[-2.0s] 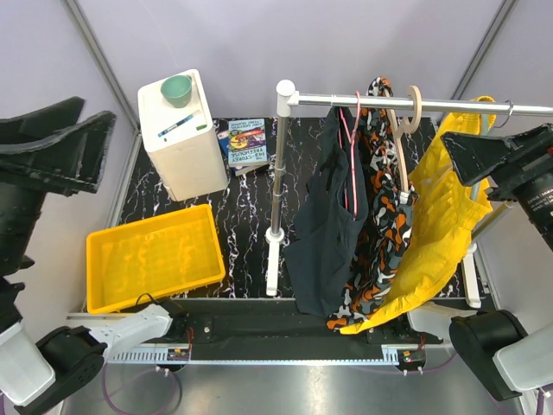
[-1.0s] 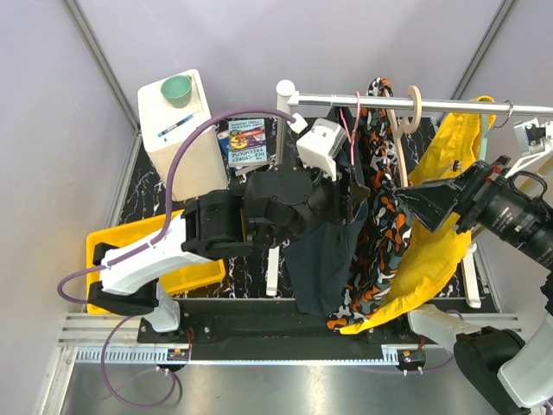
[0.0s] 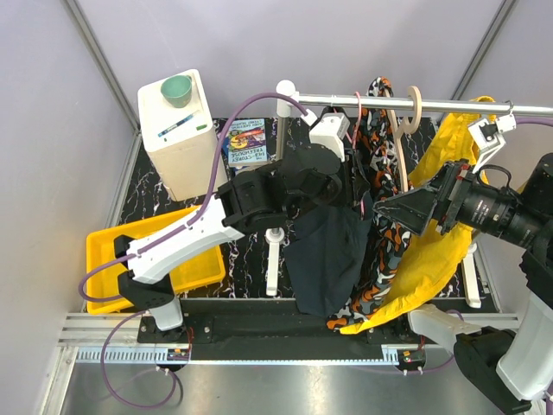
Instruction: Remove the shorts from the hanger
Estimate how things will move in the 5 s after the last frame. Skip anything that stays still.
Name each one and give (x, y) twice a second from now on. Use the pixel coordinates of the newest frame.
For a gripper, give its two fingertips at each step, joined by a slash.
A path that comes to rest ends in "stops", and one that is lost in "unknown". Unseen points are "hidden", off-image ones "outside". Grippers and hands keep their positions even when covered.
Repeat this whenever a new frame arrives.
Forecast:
dark navy shorts: (330, 220) (328, 220) (324, 206) (316, 224) (314, 241) (310, 254) (302, 260) (278, 280) (278, 280) (280, 276) (274, 264)
pink wire hanger: (356, 154) (359, 157) (336, 147) (330, 176) (336, 189) (340, 193) (340, 191) (332, 196) (324, 199) (323, 193) (321, 182)
orange camouflage shorts: (377, 216) (372, 220) (363, 223) (361, 227) (359, 234) (356, 238) (357, 242) (354, 254) (356, 254) (357, 252) (355, 249)
beige wooden hanger: (401, 143) (401, 146) (401, 144) (402, 145) (399, 145) (393, 145) (390, 146) (387, 147) (389, 147) (391, 145) (395, 144)
robot's left gripper: (357, 182)/(368, 184) (359, 186)/(359, 186) (336, 177)/(336, 177) (321, 213)/(321, 213) (332, 222)/(332, 222) (337, 221)/(337, 221) (342, 219)/(342, 219) (312, 209)/(327, 216) (273, 208)/(289, 218) (238, 230)/(249, 247) (249, 248)/(257, 256)
robot's right gripper: (375, 200)/(393, 195) (369, 206)/(387, 203) (364, 200)/(380, 197) (356, 184)/(369, 180) (349, 165)/(360, 158) (340, 168)/(347, 161) (332, 163)/(334, 161) (336, 157)/(336, 157) (337, 158)/(337, 158) (338, 153)/(338, 153) (342, 144)/(342, 144)

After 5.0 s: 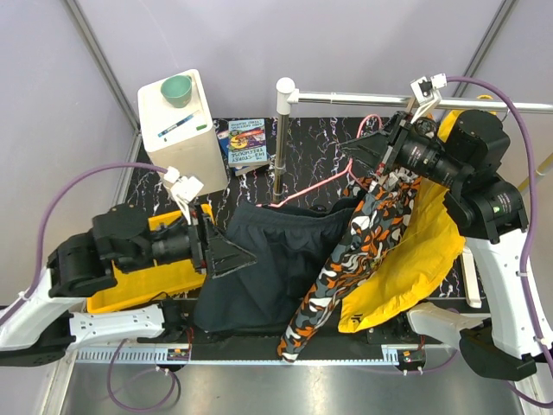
dark navy shorts: (275, 265) (262, 259) (268, 264) (244, 226) (172, 195) (172, 197) (168, 223) (163, 238) (157, 244) (144, 248) (153, 255)
pink wire hanger: (321, 182) (317, 182) (315, 183) (326, 192) (327, 195) (327, 198) (326, 200) (324, 202) (321, 199) (316, 195) (316, 197)
orange camouflage shorts: (355, 249) (354, 245) (360, 237) (365, 234) stops
beige wooden hanger: (395, 144) (403, 144) (411, 145) (416, 145) stops
robot's left gripper: (248, 246)/(258, 256) (210, 252)/(210, 252) (257, 232)/(257, 232) (216, 175)/(216, 175) (151, 117)/(151, 117) (134, 120)/(134, 120) (121, 162)/(121, 162) (109, 194)/(109, 194) (99, 199)/(99, 199) (74, 202)/(74, 202) (109, 203)/(135, 191)
robot's right gripper: (341, 144)/(341, 144) (353, 139)/(353, 139) (350, 132)/(350, 132) (362, 134)/(362, 134) (361, 139)/(361, 139) (361, 140)/(361, 140) (359, 145)/(359, 145) (356, 146)/(356, 146) (352, 145)/(352, 145) (347, 143)/(347, 143) (346, 146)/(346, 146)

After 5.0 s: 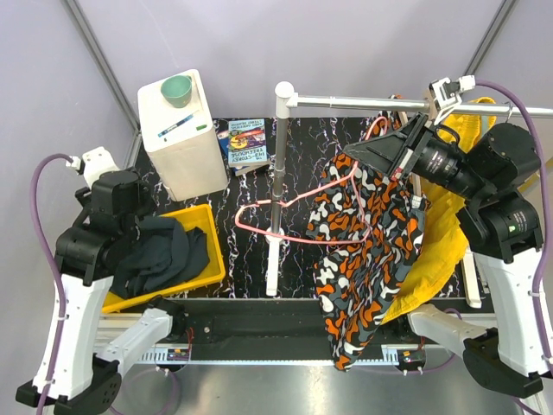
pink wire hanger: (316, 197) (317, 207) (323, 221) (328, 231) (331, 236) (333, 239) (334, 234) (322, 206) (308, 176) (297, 166) (296, 170)
robot's left gripper: (114, 206)/(141, 193) (164, 184)/(183, 179) (213, 172)/(217, 176) (297, 209)/(302, 213) (324, 223)/(331, 224) (337, 236)/(346, 237) (346, 239)/(346, 239) (336, 223)/(336, 223) (318, 186)/(318, 186) (308, 170)/(308, 170) (309, 178)/(309, 178)
robot's right gripper: (345, 147)/(345, 147) (338, 155)/(338, 155) (334, 168)/(334, 168) (333, 179)/(333, 179) (336, 183)/(336, 183) (337, 185)/(337, 185) (342, 185)/(345, 179) (352, 185)/(366, 174) (392, 160)/(414, 165) (398, 155)/(426, 169) (395, 150)/(424, 161)

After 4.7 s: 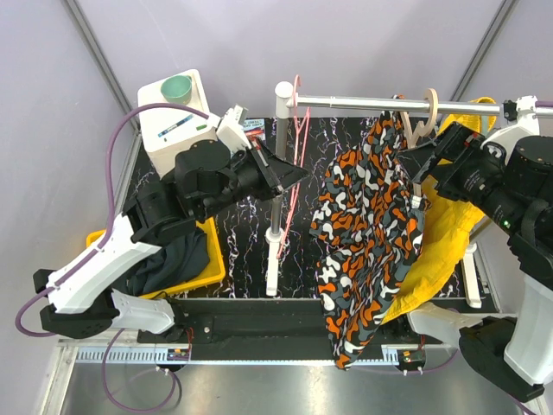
pink wire hanger: (296, 166) (296, 175) (302, 165) (302, 170) (302, 173) (304, 173) (301, 171) (308, 174) (301, 170) (292, 168) (299, 163)
orange camouflage shorts: (368, 232) (366, 232) (364, 232) (360, 232) (358, 233) (359, 233) (359, 233) (367, 230) (362, 220) (349, 219) (340, 241)
beige wooden hanger: (416, 146) (416, 146) (413, 145) (408, 145) (406, 145) (405, 146) (403, 146) (407, 150) (392, 147) (382, 150) (386, 175)
robot's left gripper: (308, 171)/(308, 171) (307, 180)/(310, 179) (288, 187)/(303, 185) (348, 177)/(367, 194) (376, 189)/(409, 217) (366, 185)/(398, 208) (376, 194)/(401, 213) (380, 196)/(382, 198) (362, 187)/(364, 189) (335, 197)/(338, 200) (339, 219)/(341, 222)
robot's right gripper: (398, 151)/(429, 165) (393, 149)/(417, 158) (396, 143)/(414, 148) (390, 158)/(403, 162) (370, 169)/(382, 177) (376, 161)/(399, 179) (397, 148)/(424, 166) (397, 162)/(427, 175) (401, 160)/(433, 171) (392, 160)/(421, 154) (365, 165)/(388, 154)

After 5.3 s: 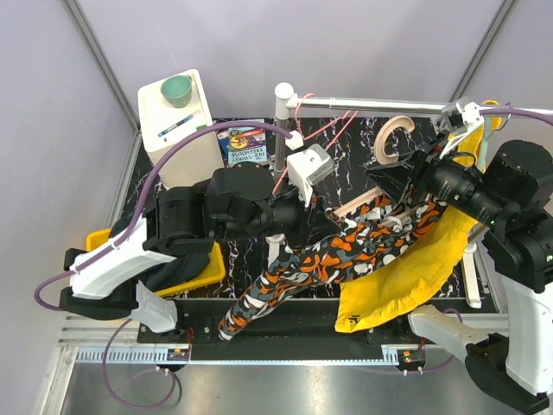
pink wire hanger: (302, 161) (295, 168) (299, 170) (300, 172) (302, 169) (299, 168) (303, 163) (305, 159) (302, 159) stops
orange camouflage shorts: (335, 254) (337, 258) (337, 261) (334, 261) (329, 259) (323, 262) (316, 276) (311, 288) (281, 274) (237, 251) (184, 227)
beige wooden hanger: (389, 188) (393, 191) (396, 193) (396, 192) (399, 190) (400, 189) (403, 191) (406, 191) (407, 185) (407, 180) (405, 177)
robot's left gripper: (341, 225)/(343, 227) (338, 209)/(359, 236) (338, 206)/(351, 218) (342, 211)/(342, 211) (314, 208)/(314, 208) (297, 221)/(297, 221) (312, 242)/(312, 242) (277, 266)/(277, 266) (218, 251)/(218, 251) (183, 189)/(183, 189) (97, 137)/(97, 137)
robot's right gripper: (366, 167)/(380, 160) (378, 165)/(383, 162) (381, 168)/(386, 165) (382, 168)/(387, 165) (403, 160)/(408, 159) (416, 156)/(421, 157) (400, 147)/(402, 146) (429, 139)/(430, 137) (429, 138)/(431, 136) (437, 133)/(440, 131) (430, 125)/(433, 124)

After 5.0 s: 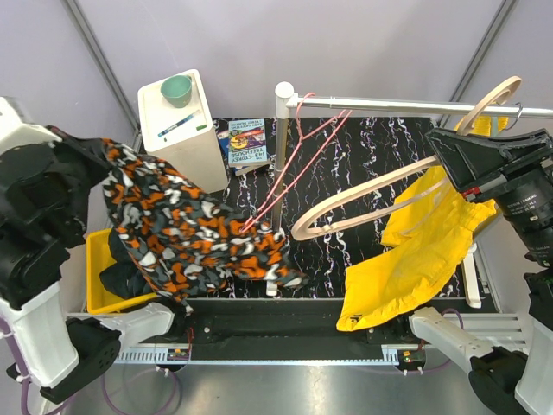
orange camouflage shorts: (187, 228) (126, 205) (98, 213) (130, 256) (137, 261) stops
beige wooden hanger: (405, 176) (400, 182) (396, 183) (388, 181) (385, 184) (381, 182) (379, 182) (367, 174) (361, 181) (350, 193) (354, 201)
robot's left gripper: (97, 137)/(97, 137) outside outside (123, 162)/(123, 162) (141, 200)/(141, 200) (138, 223)/(154, 197) (118, 203)/(134, 170) (130, 159)/(147, 133) (214, 107)/(220, 110) (316, 177)/(333, 192) (340, 208)/(349, 216)
robot's right gripper: (430, 125)/(433, 124) (425, 127)/(428, 125) (420, 127)/(422, 125) (408, 128)/(410, 126) (401, 131)/(403, 130) (395, 133)/(397, 132) (392, 134)/(394, 133) (381, 128)/(383, 128) (371, 127)/(373, 125) (357, 149)/(360, 145) (361, 158)/(364, 155)

